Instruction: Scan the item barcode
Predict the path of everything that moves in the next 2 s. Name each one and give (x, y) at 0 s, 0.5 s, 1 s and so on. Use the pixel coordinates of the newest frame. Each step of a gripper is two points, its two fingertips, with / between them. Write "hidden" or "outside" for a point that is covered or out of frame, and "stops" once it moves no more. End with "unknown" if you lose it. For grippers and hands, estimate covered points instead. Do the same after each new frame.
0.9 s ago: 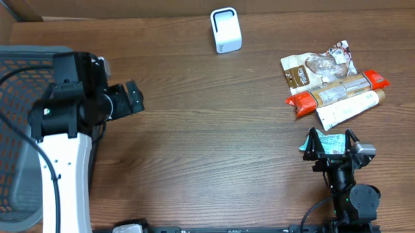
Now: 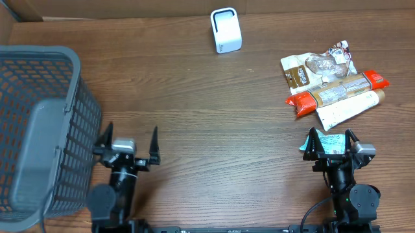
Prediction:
robot's left gripper: (116, 122)/(155, 129) (124, 133)/(160, 140) stops

